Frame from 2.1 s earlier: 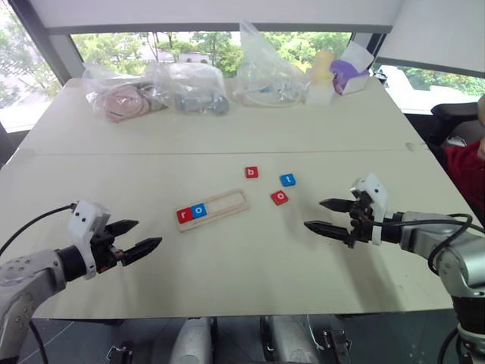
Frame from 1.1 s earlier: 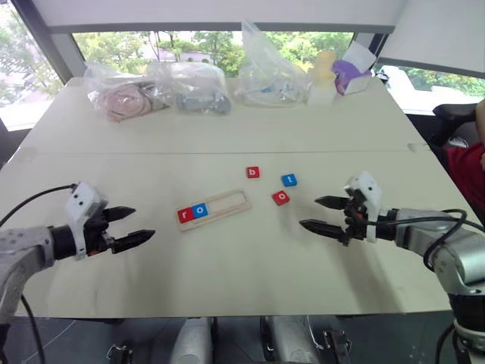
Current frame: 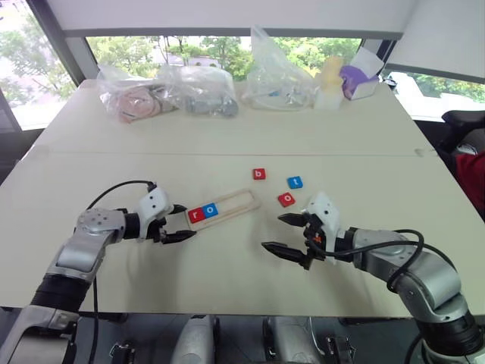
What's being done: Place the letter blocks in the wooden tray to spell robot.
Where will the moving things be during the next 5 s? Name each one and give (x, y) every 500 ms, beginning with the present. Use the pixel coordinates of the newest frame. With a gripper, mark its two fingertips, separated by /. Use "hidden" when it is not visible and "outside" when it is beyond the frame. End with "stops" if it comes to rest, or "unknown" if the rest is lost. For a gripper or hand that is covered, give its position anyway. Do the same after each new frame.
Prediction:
wooden tray: (223, 210) (231, 217) (239, 224) stops
red letter r block: (196, 215) (203, 217) (211, 219) (209, 221) stops
blue letter o block: (210, 210) (218, 215) (226, 220) stops
red letter b block: (259, 174) (258, 174) (257, 174) (255, 174) (252, 173) (249, 173) (285, 172) (321, 180) (325, 218) stops
red letter o block: (286, 199) (286, 199) (285, 199) (283, 199) (280, 199) (277, 199) (277, 199) (277, 199) (277, 199) (279, 199) (281, 199)
left gripper: (187, 209)/(197, 232) (197, 209)/(201, 234) (206, 209)/(204, 236) (199, 212)/(199, 243) (178, 156)/(192, 180) (177, 182)/(196, 204) (186, 185)/(204, 210) (206, 188)/(221, 217) (225, 199)/(236, 232) (216, 192)/(224, 226) (222, 203)/(225, 239)
right gripper: (277, 218)/(261, 243) (290, 218)/(272, 243) (302, 217)/(283, 240) (302, 202)/(283, 224) (267, 159)/(248, 177) (252, 162)/(235, 176) (286, 163)/(273, 173) (323, 174)/(312, 179) (334, 204)/(319, 213) (353, 174)/(330, 197) (330, 203)/(321, 228)

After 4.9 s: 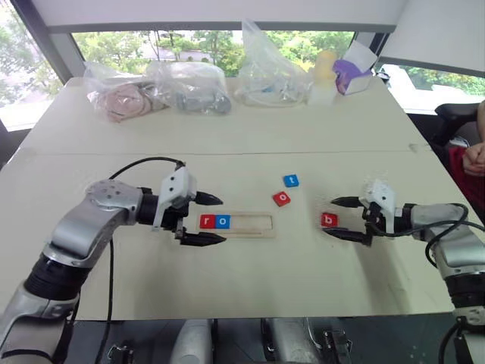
red letter b block: (329, 220) (325, 218) (300, 210) (261, 216) (239, 218) (240, 219) (238, 220) stops
red letter o block: (281, 199) (279, 198) (277, 197) hidden hidden hidden (283, 199) (282, 198) (284, 197) (304, 199) (310, 207)
left gripper: (224, 202)/(227, 239) (216, 203)/(219, 237) (198, 205)/(205, 238) (190, 211)/(198, 243) (185, 213)/(195, 244) (186, 210)/(198, 241) (199, 188)/(211, 220) (215, 182)/(228, 214) (213, 190)/(224, 221) (217, 202)/(226, 237) (218, 209)/(224, 246)
right gripper: (330, 202)/(321, 229) (329, 207)/(321, 226) (305, 204)/(299, 219) (265, 209)/(261, 225) (244, 207)/(239, 225) (249, 194)/(244, 220) (293, 168)/(273, 189) (288, 190)/(270, 206) (287, 190)/(277, 200) (309, 190)/(299, 205) (320, 196)/(309, 217)

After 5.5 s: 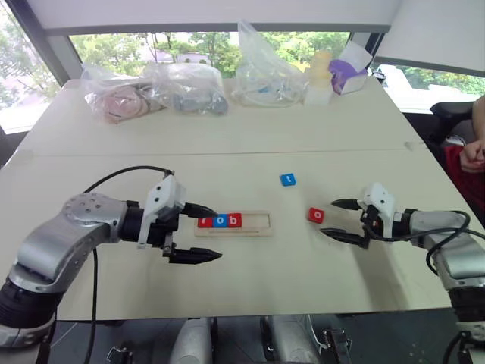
red letter o block: (315, 215) (313, 215) (295, 212) (255, 219) (250, 220) stops
blue letter t block: (288, 180) (286, 180) (286, 180) (288, 180) (288, 180) (288, 180) (288, 180) (289, 179) (289, 180) (289, 179) (317, 199)
left gripper: (218, 215)/(223, 255) (207, 211)/(213, 248) (192, 211)/(198, 246) (191, 218)/(197, 253) (192, 218)/(200, 253) (194, 217)/(203, 251) (196, 207)/(206, 241) (200, 188)/(212, 220) (202, 175)/(216, 206) (199, 176)/(214, 206) (226, 196)/(235, 232)
right gripper: (331, 202)/(319, 230) (317, 202)/(308, 227) (296, 205)/(290, 220) (254, 211)/(251, 228) (250, 212)/(247, 229) (247, 211)/(245, 230) (257, 198)/(252, 218) (285, 169)/(271, 186) (292, 166)/(275, 178) (289, 171)/(281, 180) (318, 193)/(308, 202)

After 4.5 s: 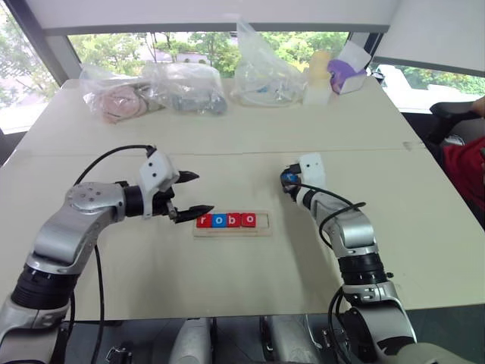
blue letter t block: (289, 179) (317, 199) (324, 206) (324, 207) (326, 208) (309, 202) (267, 224) (269, 221) (267, 219) stops
left gripper: (199, 176)/(214, 206) (226, 196)/(235, 232) (245, 199)/(249, 237) (208, 206)/(210, 243) (197, 206)/(201, 243) (192, 204)/(197, 241) (196, 211)/(200, 250) (198, 214)/(202, 251) (197, 213)/(202, 251) (196, 215)/(202, 250) (193, 212)/(200, 247)
right gripper: (289, 171)/(281, 180) (318, 193)/(308, 202) (327, 198)/(307, 205) (332, 190)/(317, 209) (327, 195)/(317, 218) (310, 195)/(304, 210) (268, 216)/(265, 234) (269, 213)/(267, 230) (266, 212)/(264, 228) (262, 206)/(259, 232) (275, 178)/(264, 206)

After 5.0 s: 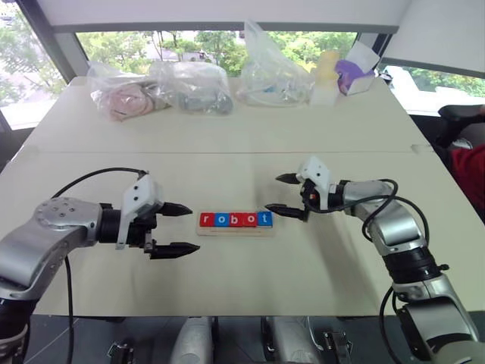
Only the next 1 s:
left gripper: (193, 212)/(200, 247) (187, 212)/(196, 245) (181, 211)/(191, 243)
right gripper: (275, 178)/(264, 206) (285, 174)/(272, 201) (296, 170)/(280, 195)

